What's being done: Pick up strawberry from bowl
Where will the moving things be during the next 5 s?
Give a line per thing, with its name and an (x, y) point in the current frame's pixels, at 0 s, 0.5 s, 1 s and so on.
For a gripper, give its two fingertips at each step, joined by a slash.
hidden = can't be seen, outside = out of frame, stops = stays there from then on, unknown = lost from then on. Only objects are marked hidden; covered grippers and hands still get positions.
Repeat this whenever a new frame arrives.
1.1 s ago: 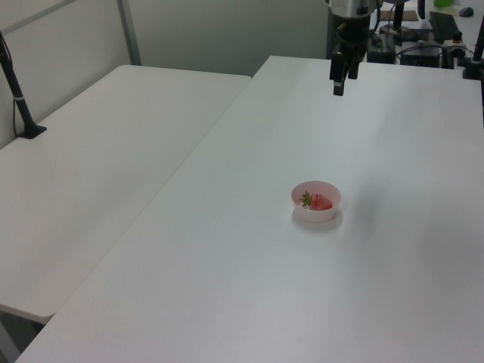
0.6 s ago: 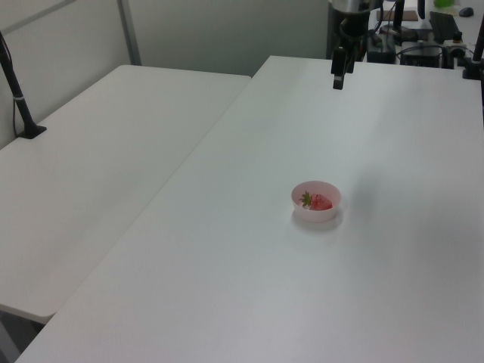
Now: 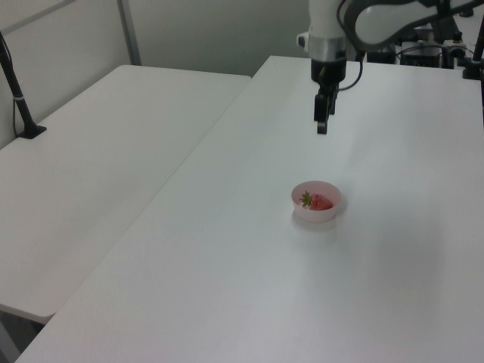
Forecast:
red strawberry: (318, 202) (318, 202) (316, 203) (313, 205) (313, 206) (314, 206) (324, 171) (346, 105) (358, 93) (351, 123) (347, 151)
gripper: (330, 114)/(323, 132) (325, 154)/(318, 175) (312, 190)/(304, 212) (310, 192)/(302, 214) (312, 201)/(307, 216) (310, 203)/(307, 214) (316, 178)/(313, 188) (342, 104)/(339, 111) (355, 93)/(352, 99) (346, 125)/(344, 133) (349, 130)/(346, 145)

